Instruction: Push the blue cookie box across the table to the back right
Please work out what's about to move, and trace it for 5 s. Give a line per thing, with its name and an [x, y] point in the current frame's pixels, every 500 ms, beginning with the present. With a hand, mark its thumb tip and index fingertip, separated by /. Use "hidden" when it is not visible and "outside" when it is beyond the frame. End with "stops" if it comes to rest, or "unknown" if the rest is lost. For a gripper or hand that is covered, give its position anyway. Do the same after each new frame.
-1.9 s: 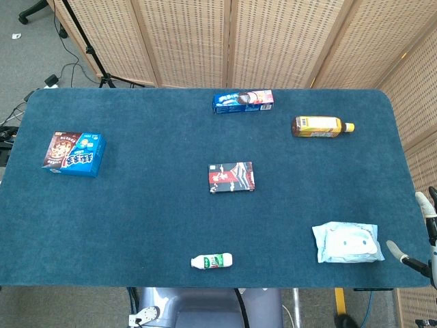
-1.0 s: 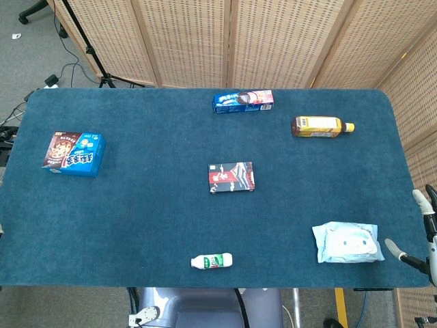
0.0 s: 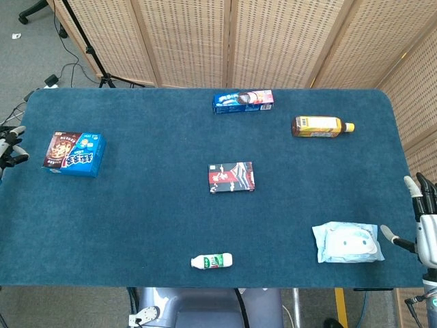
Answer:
blue and brown cookie box: [74, 154] [74, 154] [74, 154] [94, 159] [114, 170] [137, 196] [154, 211] [170, 222] stops
left robot hand: [15, 147]/[25, 128] [32, 144]/[40, 127] [45, 148]/[55, 133] [53, 151]/[70, 138] [77, 160]/[97, 149] [104, 178]/[126, 171] [129, 185]/[153, 179] [150, 188]/[174, 182] [136, 178]/[160, 165] [129, 192]/[148, 166] [124, 221]/[149, 186]

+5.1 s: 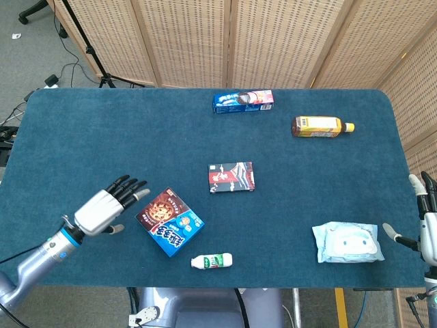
blue and brown cookie box: [170, 222] [170, 222] [172, 221] [180, 218] [184, 217] [188, 213] [188, 213] [188, 213] [189, 213] [200, 216] [218, 220]
left robot hand: [124, 227]/[150, 191] [144, 243]/[173, 212] [158, 245]/[191, 217] [175, 244]/[210, 217] [188, 245]/[223, 217] [198, 239]/[231, 211] [176, 228]/[207, 197] [144, 205]/[170, 171] [157, 204]/[183, 172] [174, 209]/[204, 180] [191, 214]/[222, 188]

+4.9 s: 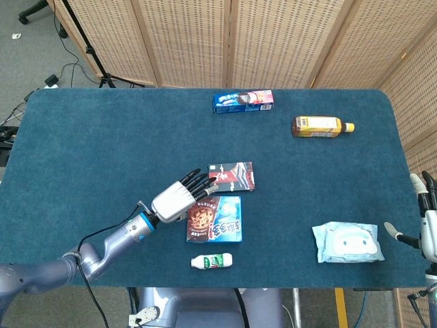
blue and brown cookie box: [214, 219] [233, 221] [241, 221] [241, 221] [241, 221] [241, 221] [241, 221] [241, 221] [241, 221] [241, 221] [262, 219]
left robot hand: [187, 214]/[218, 187] [206, 215]/[237, 189] [215, 214]/[245, 187] [157, 201]/[179, 163] [93, 203]/[99, 155] [34, 223]/[18, 172] [31, 221]/[14, 169] [31, 220]/[13, 169] [31, 220]/[14, 169] [32, 219]/[15, 169] [34, 219]/[18, 169]
right robot hand: [385, 223]/[412, 175] [387, 223]/[414, 174] [389, 222]/[419, 174] [376, 222]/[397, 172] [344, 223]/[346, 174] [284, 227]/[251, 189] [236, 224]/[210, 203] [208, 236]/[186, 229] [208, 243]/[192, 242] [216, 236]/[203, 233] [234, 231]/[224, 228]

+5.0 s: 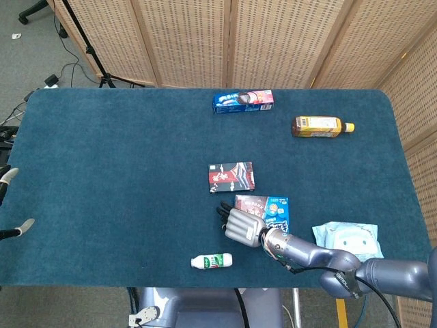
blue and brown cookie box: [262, 219] [276, 216] [281, 215] [281, 215] [281, 215] [281, 214] [281, 213] [286, 202] [289, 189] [293, 171] [295, 165]
left robot hand: [34, 219]/[18, 169] [38, 221]/[23, 170] [37, 220]/[23, 169] [38, 220]/[24, 169] [39, 221]/[25, 169] stops
right robot hand: [234, 231]/[224, 228] [249, 225]/[238, 223] [248, 225]/[234, 221] [255, 227]/[236, 212] [259, 229]/[237, 208] [259, 232]/[235, 211] [259, 235]/[236, 217] [269, 220]/[250, 198] [275, 204]/[258, 179] [282, 182]/[268, 154] [268, 172]/[244, 146]

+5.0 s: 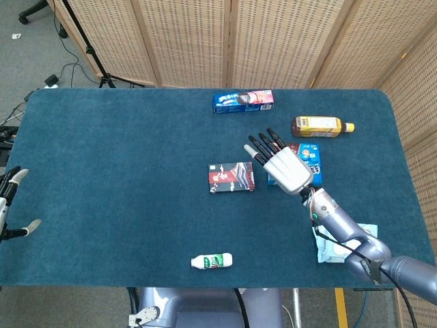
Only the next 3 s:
blue and brown cookie box: [295, 165] [295, 165] [295, 165] [296, 165] [316, 168] [327, 172] [328, 173]
right robot hand: [268, 172]/[244, 146] [251, 164]/[234, 152] [250, 162]/[236, 152] [266, 166]/[254, 156] [292, 170]/[282, 159] [301, 176]/[290, 165] [292, 170]/[277, 155]

